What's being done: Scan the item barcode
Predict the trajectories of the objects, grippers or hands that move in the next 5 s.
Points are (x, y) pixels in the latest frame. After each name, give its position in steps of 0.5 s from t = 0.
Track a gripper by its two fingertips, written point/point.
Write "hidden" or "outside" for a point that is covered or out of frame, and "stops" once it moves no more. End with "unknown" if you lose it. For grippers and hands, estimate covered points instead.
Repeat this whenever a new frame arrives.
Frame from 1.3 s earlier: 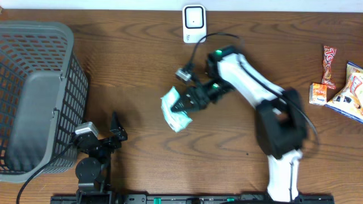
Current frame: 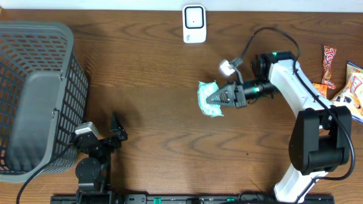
teal snack packet: (210, 99) (204, 66) (200, 28) (194, 10) (202, 24) (270, 40) (307, 53) (310, 58) stops
robot's right gripper: (207, 100)/(207, 100) (201, 67)/(201, 67) (197, 26)/(197, 26) (193, 13)/(193, 13) (200, 21)/(200, 21) (281, 25)/(281, 25) (320, 50)/(335, 52) (317, 8)/(351, 16) (336, 25)/outside (348, 46)/outside (352, 77)/outside

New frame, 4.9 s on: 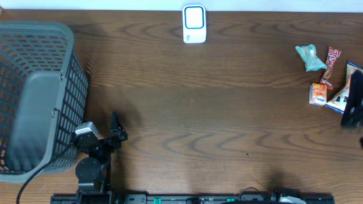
robot's left gripper: (86, 121)/(114, 113) (86, 121)/(114, 113) (86, 121)/(114, 113) (86, 121)/(114, 113) (86, 121)/(114, 113) (86, 121)/(114, 113) (86, 121)/(114, 113) (86, 121)/(113, 113) (93, 118)/(122, 115) stops
robot's right gripper: (356, 70)/outside (307, 95)/(355, 92) (280, 108)/(317, 103) (268, 110)/(299, 107) (260, 116)/(289, 114) stops

